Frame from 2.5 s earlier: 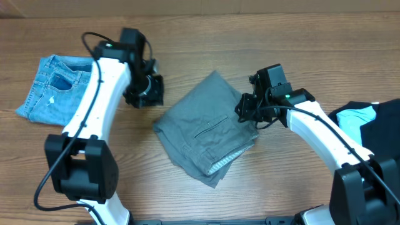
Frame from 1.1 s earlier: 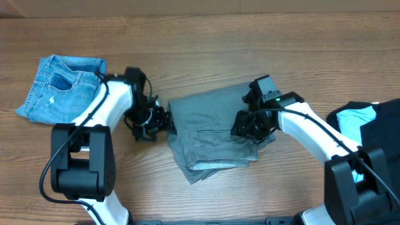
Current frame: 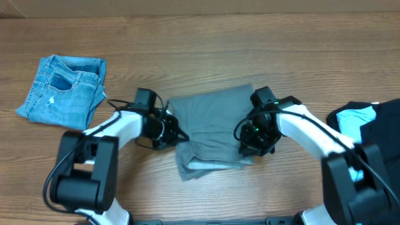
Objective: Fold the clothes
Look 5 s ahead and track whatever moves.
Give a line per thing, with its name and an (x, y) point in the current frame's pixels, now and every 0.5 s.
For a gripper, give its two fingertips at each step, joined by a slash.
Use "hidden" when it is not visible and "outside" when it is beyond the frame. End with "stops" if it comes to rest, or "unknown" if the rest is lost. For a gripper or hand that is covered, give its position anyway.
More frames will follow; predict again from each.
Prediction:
folded grey shorts: (214, 130) (168, 110) (121, 90) (75, 70) (75, 77) (74, 84) (74, 86) stops
robot's left gripper: (185, 139)/(185, 138) (122, 17)/(123, 17) (75, 33)/(76, 33) (48, 76)/(48, 75) (38, 105)/(45, 94) (47, 80)/(47, 80) (73, 109)/(74, 109) (65, 94)/(107, 95) (67, 146)/(119, 156) stops
robot's right gripper: (240, 152)/(244, 153) (242, 125)/(249, 125) (244, 130)/(250, 131) (245, 131)/(251, 132) (245, 134)/(252, 135) (245, 132)/(252, 134) (245, 132)/(252, 133) (275, 100)/(295, 99) (287, 128)/(323, 122) (287, 132)/(323, 126) (297, 114)/(343, 93)

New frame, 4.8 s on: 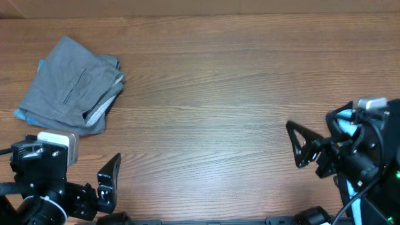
robot's left gripper: (67, 145)/(118, 154) (67, 145)/(118, 154) (67, 145)/(118, 154) (67, 145)/(118, 154) (65, 145)/(117, 154) (65, 113)/(117, 125) (110, 132)/(148, 145) (122, 133)/(155, 145) stops
robot's right gripper: (288, 125)/(326, 116) (286, 134)/(326, 115) (264, 145)/(295, 131) (261, 145)/(290, 130) stops

